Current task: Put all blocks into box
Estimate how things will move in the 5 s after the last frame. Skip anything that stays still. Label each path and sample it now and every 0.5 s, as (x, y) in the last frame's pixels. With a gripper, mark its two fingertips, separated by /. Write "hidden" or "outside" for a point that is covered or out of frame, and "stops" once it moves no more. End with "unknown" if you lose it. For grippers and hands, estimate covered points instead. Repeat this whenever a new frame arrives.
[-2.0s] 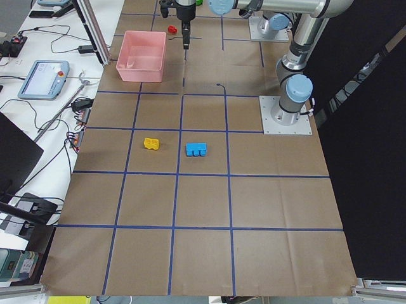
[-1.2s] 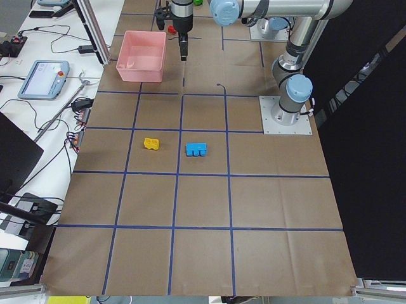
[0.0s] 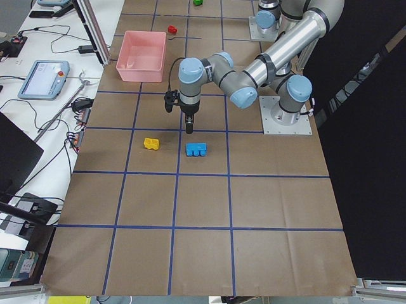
blue block: (196, 149) (196, 149) (196, 149) (196, 149) (195, 147) (185, 136) (173, 116) (153, 77) (146, 61) stops
robot's left gripper: (190, 137)/(190, 121) (195, 149)/(195, 133) (198, 156)/(198, 141) (196, 157)/(196, 145) (194, 151)/(194, 148) (189, 147)/(190, 144) (172, 124)/(173, 122) (154, 85)/(154, 82) (141, 58)/(140, 55) (143, 56)/(143, 51) (139, 63)/(140, 50)
robot's right gripper: outside outside outside (202, 0)/outside (203, 5)/outside (203, 4)/outside (202, 2)/outside outside outside outside outside

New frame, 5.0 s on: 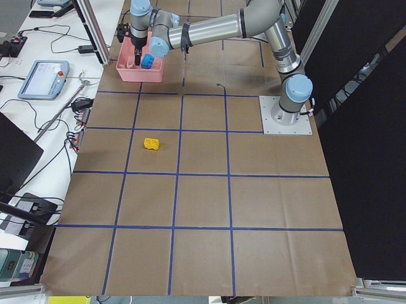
yellow block: (151, 144) (151, 144) (151, 144) (151, 144) (151, 144) (152, 145) (148, 121) (145, 95) (143, 63) (147, 65) (152, 70)
green block: hidden (157, 10) (157, 26) (157, 42) (157, 53) (157, 53) (157, 53) (157, 53) hidden hidden (157, 53)
robot's left gripper: (139, 65)/(140, 51) (141, 92)/(141, 78) (143, 121)/(148, 106) (144, 143)/(153, 129) (146, 150)/(154, 137) (149, 150)/(154, 142) (148, 137)/(150, 132) (144, 99)/(145, 94) (143, 66)/(142, 61) (148, 59)/(147, 54) (149, 60)/(146, 47)
robot's right gripper: outside (159, 18)/(162, 13) (156, 45)/(159, 39) (154, 47)/(157, 39) (155, 29)/(158, 20) (162, 12)/(165, 4) (170, 17)/(173, 9) (171, 30)/(175, 23) (171, 35)/(175, 28) stops

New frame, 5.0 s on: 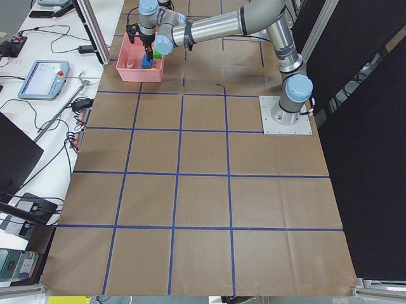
red block: hidden hidden hidden hidden (149, 39) (145, 45) (142, 51) stops
robot's left gripper: (149, 60)/(145, 47) (152, 59)/(149, 46) (162, 54)/(161, 41) (176, 45)/(176, 32) (181, 44)/(181, 31) (187, 41)/(187, 29) (189, 41)/(189, 29) stops
robot's right gripper: (171, 32)/(173, 30) (161, 15)/(163, 13) (152, 8)/(153, 6) (150, 29)/(152, 26) (151, 42)/(155, 36) (151, 44)/(155, 35) (153, 43)/(152, 34) (154, 30)/(153, 22) (166, 7)/outside outside outside

